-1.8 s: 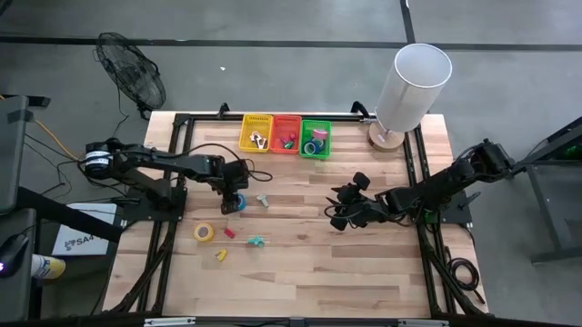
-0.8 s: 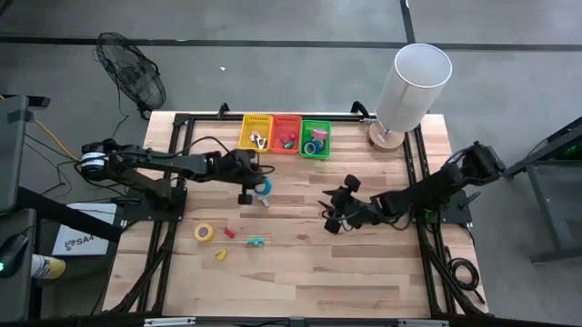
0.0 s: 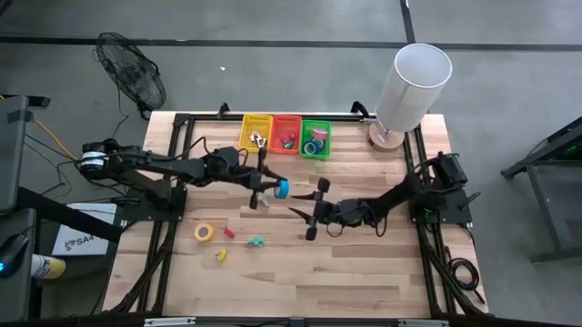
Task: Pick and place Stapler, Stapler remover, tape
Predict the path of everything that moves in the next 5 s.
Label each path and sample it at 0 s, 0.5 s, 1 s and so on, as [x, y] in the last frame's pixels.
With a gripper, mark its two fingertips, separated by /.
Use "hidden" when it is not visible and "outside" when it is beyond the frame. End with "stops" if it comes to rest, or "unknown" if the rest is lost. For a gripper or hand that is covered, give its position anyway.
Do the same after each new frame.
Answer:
blue tape roll: [282, 189] [282, 192] [282, 193] [283, 192] [294, 174] [307, 141] [310, 134] [310, 130] stops
robot's left gripper: [288, 181]/[287, 183] [288, 183]/[288, 185] [288, 184]/[288, 186] [288, 182]/[287, 189] [283, 169]/[282, 177] [281, 163]/[282, 170] stops
robot's right gripper: [289, 208]/[291, 198] [277, 204]/[280, 194] [274, 203]/[275, 195] [275, 197]/[276, 195] [286, 179]/[287, 177] [300, 147]/[302, 146] [304, 141]/[305, 140] [304, 138]/[305, 137] [302, 135]/[304, 132] stops

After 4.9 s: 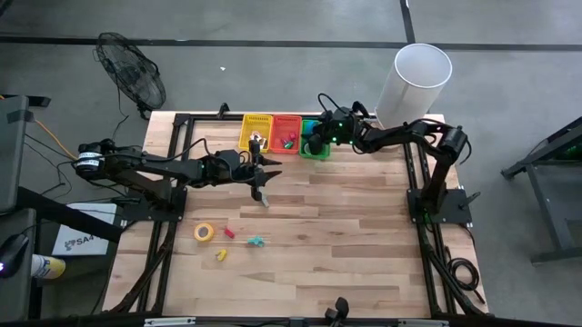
robot's left gripper: [282, 163]/[282, 171] [282, 163]/[282, 171] [282, 163]/[282, 171] [281, 164]/[281, 171] [276, 163]/[276, 170] [246, 172]/[246, 179] [220, 194]/[219, 201] [208, 217]/[205, 223] [210, 222]/[207, 228] [209, 224]/[206, 228] [224, 223]/[224, 224]
robot's right gripper: [301, 135]/[307, 129] [301, 132]/[308, 128] [301, 131]/[308, 129] [302, 135]/[310, 130] [307, 138]/[315, 132] [313, 156]/[321, 147] [322, 186]/[328, 175] [322, 202]/[328, 191] [324, 211]/[330, 199] [325, 215]/[330, 203] [323, 217]/[328, 205]

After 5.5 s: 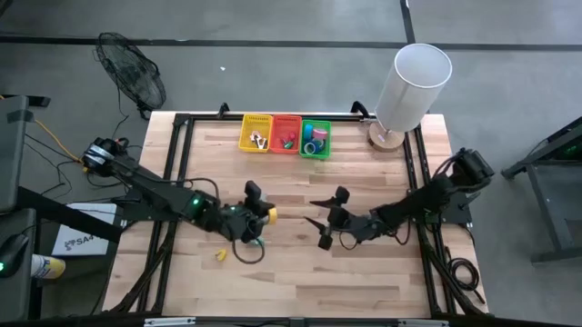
yellow tape roll: [271, 215] [283, 199] [285, 197] [286, 194] [285, 195] [296, 176] [307, 157] [317, 141] [318, 139] hidden [319, 142]
robot's left gripper: [274, 204]/[273, 206] [288, 189]/[288, 191] [289, 187]/[288, 189] [290, 186]/[289, 188] [289, 186]/[288, 189] [286, 174]/[285, 179] [278, 160]/[279, 171] [269, 157]/[269, 169] [268, 159]/[268, 170] [269, 160]/[268, 172] [265, 161]/[263, 173]
robot's right gripper: [305, 217]/[310, 204] [296, 213]/[300, 199] [285, 211]/[289, 197] [274, 210]/[277, 197] [277, 202]/[278, 200] [289, 193]/[290, 191] [303, 170]/[304, 169] [312, 147]/[313, 146] [313, 144]/[315, 142] [313, 140]/[317, 135] [312, 139]/[318, 134]

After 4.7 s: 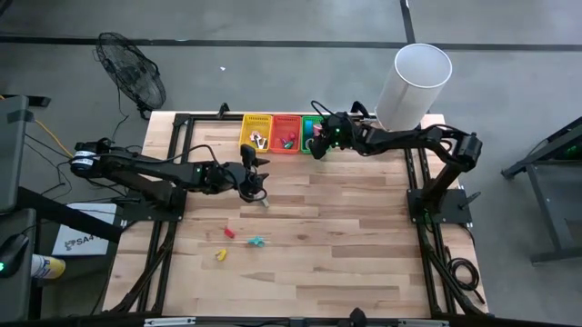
robot's left gripper: [269, 161]/[268, 173] [260, 164]/[258, 176] [247, 188]/[242, 199] [235, 211]/[227, 221] [232, 220]/[224, 230] [233, 218]/[225, 229] [235, 222]/[227, 232] [235, 225]/[226, 235] stops
robot's right gripper: [312, 136]/[318, 132] [314, 144]/[319, 138] [313, 178]/[317, 170] [315, 205]/[318, 195] [311, 224]/[313, 214] [309, 226]/[310, 216] stops

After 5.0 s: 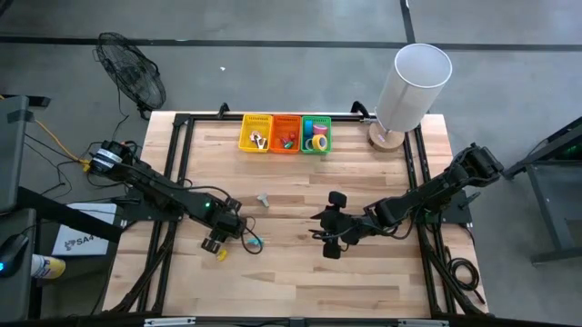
robot's left gripper: [233, 226]/[230, 233] [234, 227]/[233, 230] [258, 197]/[257, 200] [271, 167]/[270, 170] [281, 149]/[281, 153] [282, 137]/[283, 140] [280, 134]/[281, 137] [280, 134]/[281, 137] [281, 134]/[281, 137] [287, 138]/[287, 141] [285, 139]/[286, 143]

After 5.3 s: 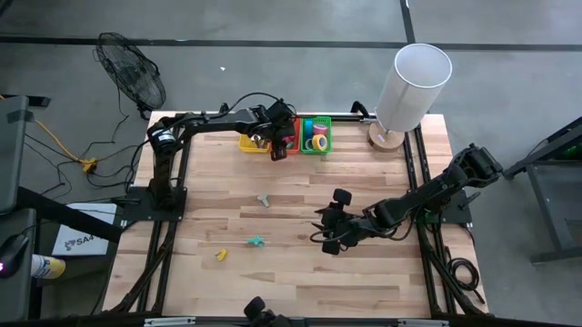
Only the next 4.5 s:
robot's left gripper: [285, 137]/[286, 144] [280, 136]/[280, 147] [254, 163]/[252, 174] [241, 186]/[239, 198] [223, 214]/[223, 226] [214, 232]/[216, 245] [220, 239]/[223, 252] [219, 241]/[224, 256] [217, 249]/[223, 263] [219, 248]/[225, 261]

